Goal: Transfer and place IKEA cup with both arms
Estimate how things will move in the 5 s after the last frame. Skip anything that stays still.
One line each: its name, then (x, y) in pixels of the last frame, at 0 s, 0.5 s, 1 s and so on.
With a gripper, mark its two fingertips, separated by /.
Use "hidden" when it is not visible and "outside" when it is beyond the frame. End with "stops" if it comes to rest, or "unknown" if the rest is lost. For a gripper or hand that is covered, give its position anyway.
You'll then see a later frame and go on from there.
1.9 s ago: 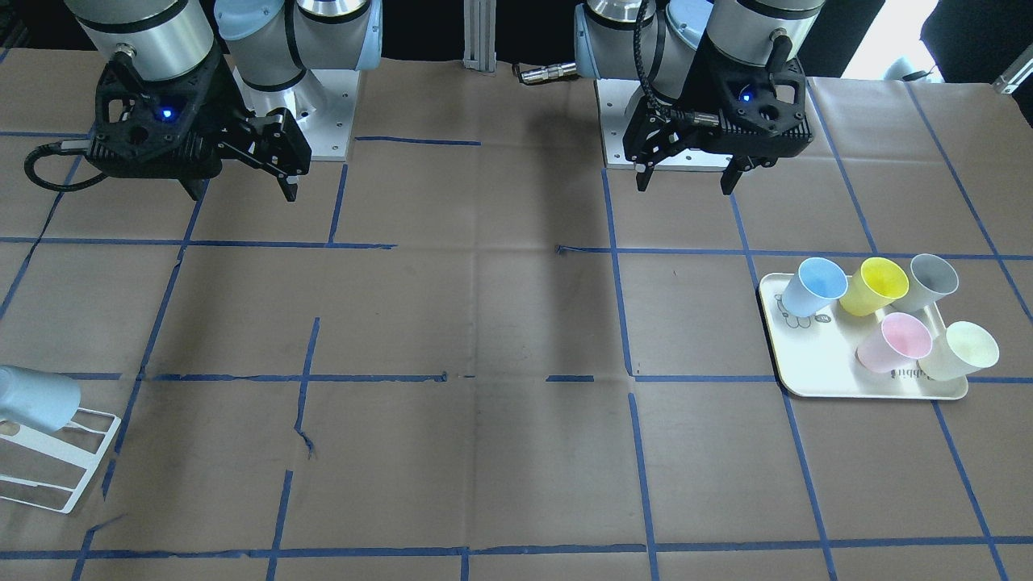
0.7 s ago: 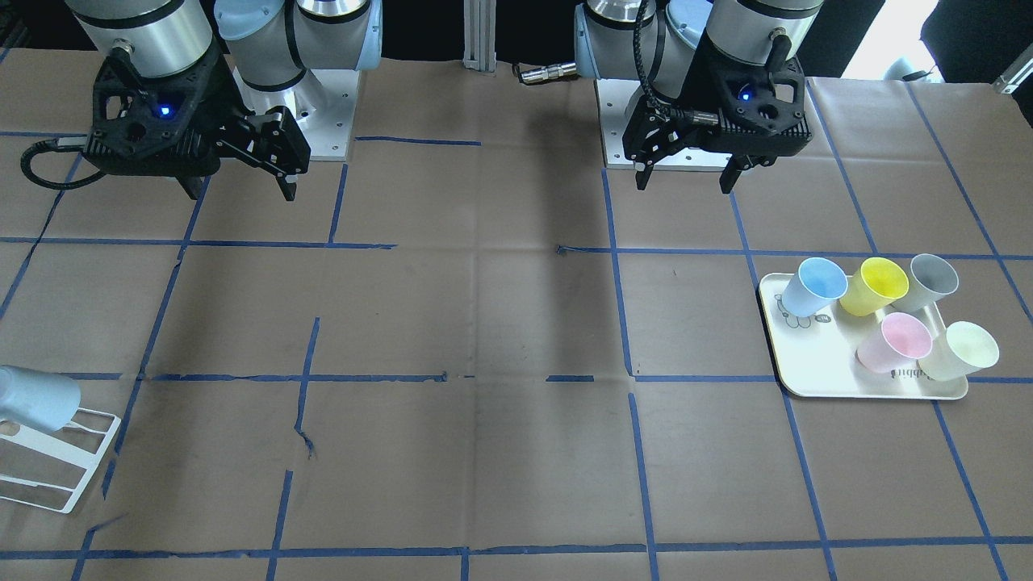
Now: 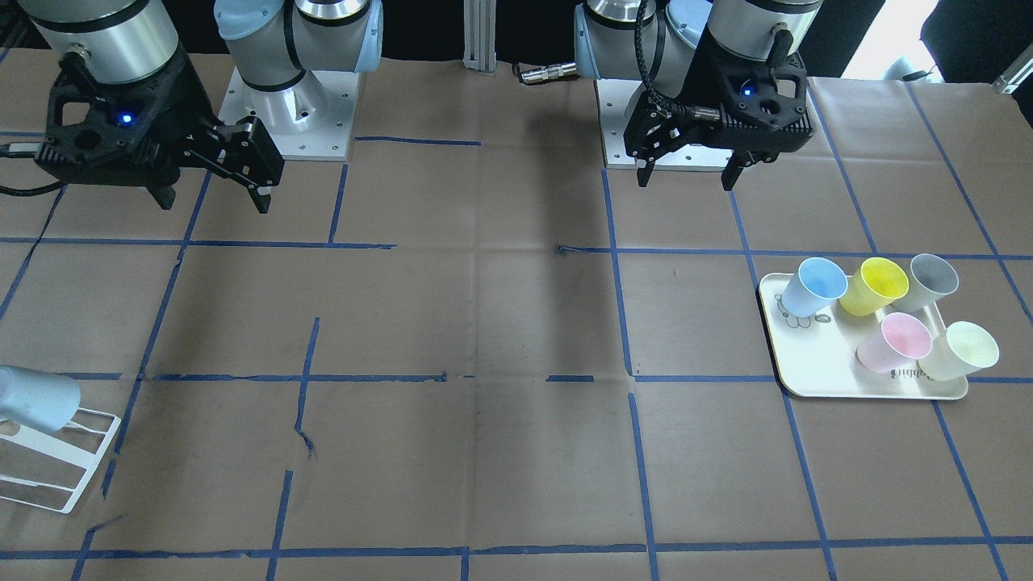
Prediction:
robot's right gripper: (260, 208)/(174, 204) (153, 241)/(63, 238) (16, 299)/outside outside (24, 353)/outside (41, 362)/outside (50, 372)/outside (60, 374)/outside (51, 385)/outside (46, 388)/outside (48, 383)/outside

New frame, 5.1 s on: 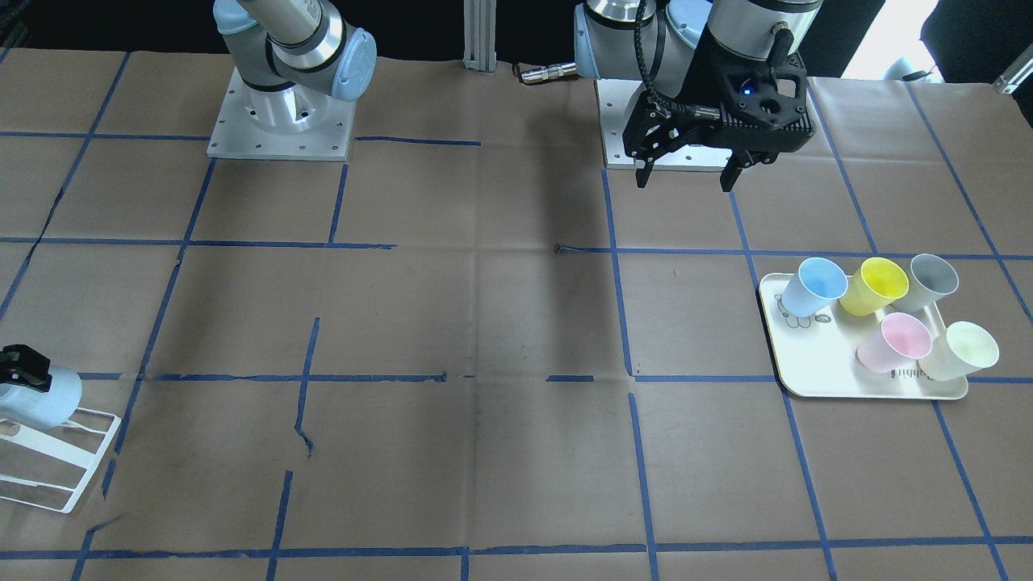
light blue cup: (32, 392) (57, 340) (81, 289) (131, 237) (245, 184) (359, 132) (395, 132) (423, 138) (451, 143) stops
robot's left gripper: (719, 187)/(643, 183) (719, 187)/(643, 183) (720, 187)/(643, 183) (727, 187)/(651, 183) (733, 188)/(664, 172) (723, 182)/(666, 155) (669, 170)/(627, 133) (606, 140)/(580, 89) (550, 121)/(529, 61) (527, 137)/(507, 75) (488, 149)/(464, 88)
robot's right gripper: (46, 383)/outside (6, 369)/outside (18, 291)/outside (154, 204)/(114, 222) (283, 126)/(265, 158) (351, 106)/(351, 143) (422, 119)/(423, 155) (439, 120)/(439, 155) stops

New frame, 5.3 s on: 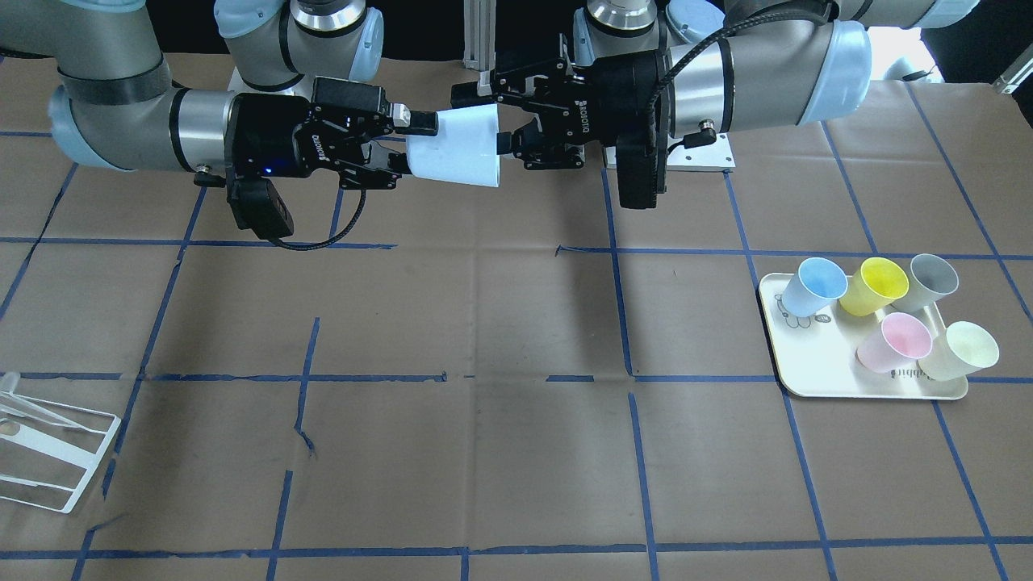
light blue cup: (455, 145) (456, 146) (458, 143) (478, 153) (540, 195) (670, 250) (792, 314) (812, 329) (820, 338) (828, 347) (830, 349)
robot's left gripper: (476, 147)/(453, 93) (460, 120)/(456, 109) (462, 114)/(460, 109) (466, 116)/(465, 113) (527, 168)/(525, 166) (649, 230)/(647, 229) (775, 295)/(773, 294) (822, 336)/(819, 335) (821, 344)/(818, 343) (829, 344)/(800, 338) (841, 319)/(783, 306)
robot's right gripper: (437, 126)/(439, 162) (438, 126)/(439, 162) (437, 128)/(439, 163) (424, 123)/(429, 170) (382, 137)/(391, 186) (319, 213)/(308, 252) (224, 279)/(176, 297) (252, 248)/(179, 252) (287, 231)/(206, 230) (281, 224)/(197, 223) (281, 222)/(196, 221)

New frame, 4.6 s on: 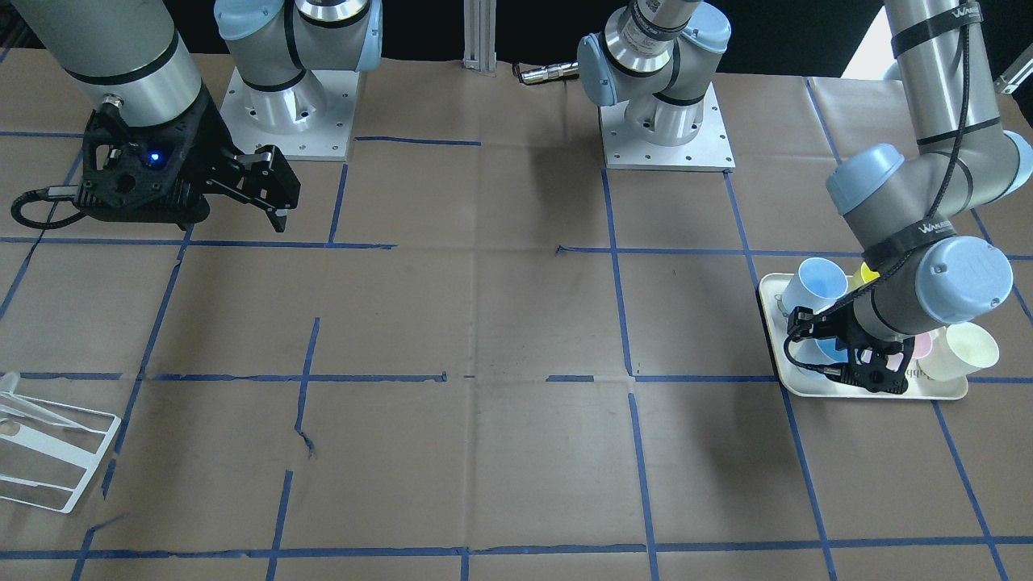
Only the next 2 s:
robot's left gripper: (833, 342)/(797, 335) (835, 312)/(776, 298) (777, 252)/(709, 242) (735, 208)/(658, 201) (718, 213)/(641, 210)
robot's right gripper: (280, 224)/(196, 223) (281, 222)/(197, 221) (282, 223)/(198, 222) (284, 213)/(201, 211) (286, 204)/(203, 202)

